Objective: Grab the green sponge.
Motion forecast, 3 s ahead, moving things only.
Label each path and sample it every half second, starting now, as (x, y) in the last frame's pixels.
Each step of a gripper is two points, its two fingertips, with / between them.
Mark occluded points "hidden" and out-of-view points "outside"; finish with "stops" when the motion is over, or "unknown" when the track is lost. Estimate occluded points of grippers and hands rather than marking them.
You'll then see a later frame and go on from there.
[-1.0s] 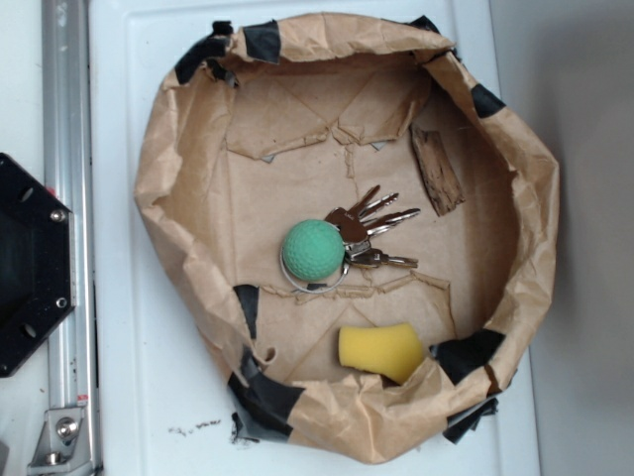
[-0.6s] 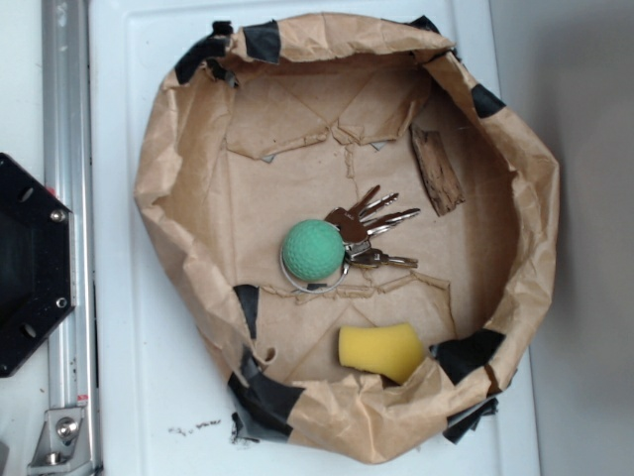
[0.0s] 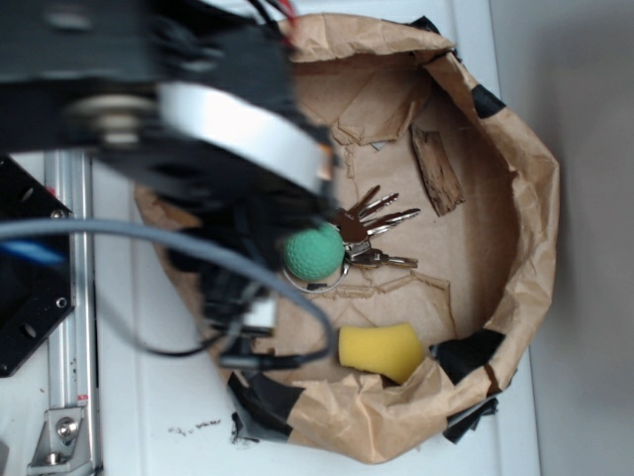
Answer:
yellow sponge: (381, 352) (381, 352) (381, 352) (381, 352) (392, 336) (399, 279) (391, 221)
green dimpled ball: (313, 249) (313, 249) hidden hidden hidden hidden (294, 255)
bunch of keys: (359, 238) hidden hidden (359, 238) (357, 236) hidden (319, 224)
black robot gripper: (248, 149)/(243, 263) (348, 165)/(339, 275) (369, 253)/(357, 352) (377, 286)/(367, 377) (395, 307)/(386, 362) (404, 251)/(398, 304) (390, 192)/(386, 246)

